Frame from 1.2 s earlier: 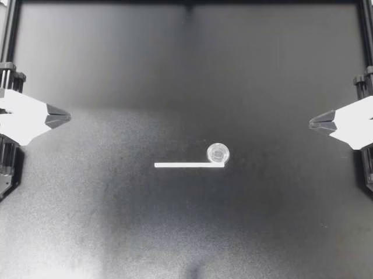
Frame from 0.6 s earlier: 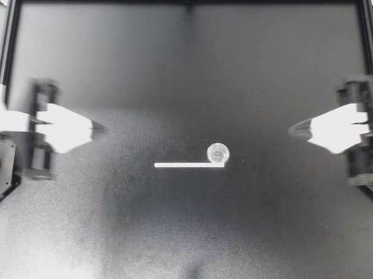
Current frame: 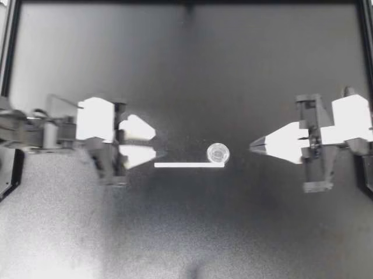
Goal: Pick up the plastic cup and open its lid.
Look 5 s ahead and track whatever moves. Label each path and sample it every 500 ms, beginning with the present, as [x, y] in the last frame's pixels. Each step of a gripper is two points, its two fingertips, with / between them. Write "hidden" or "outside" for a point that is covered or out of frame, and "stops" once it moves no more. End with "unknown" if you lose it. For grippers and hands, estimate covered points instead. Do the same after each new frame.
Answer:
clear plastic cup with lid: [218, 153] [218, 153] [218, 153] [218, 153] [216, 153] [214, 153] [210, 153] [201, 149] [185, 131] [186, 127] [187, 127]
left gripper: [166, 137]/[167, 153] [186, 142]/[186, 162] [202, 144]/[203, 165] [209, 143]/[212, 162] [212, 144]/[213, 163] [213, 145]/[215, 163] [213, 146]/[215, 163] [205, 141]/[205, 157] [189, 125]/[190, 143] [191, 122]/[192, 140] [192, 121]/[193, 140]
right gripper: [249, 146]/[249, 149] [232, 150]/[233, 153] [223, 151]/[223, 154] [223, 149]/[224, 152] [223, 152]/[223, 154] [222, 153]/[222, 156] [220, 150]/[221, 153] [220, 136]/[221, 140] [228, 127]/[228, 137] [215, 127]/[215, 141] [203, 120]/[203, 134]

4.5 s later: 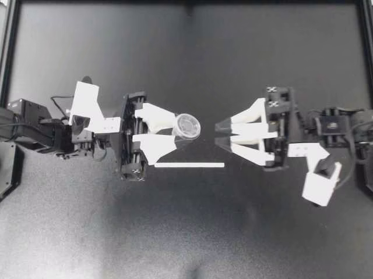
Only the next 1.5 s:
right gripper: [215, 127]/[215, 141] [203, 120]/[203, 134] [207, 108]/[205, 123] [212, 99]/[208, 115]

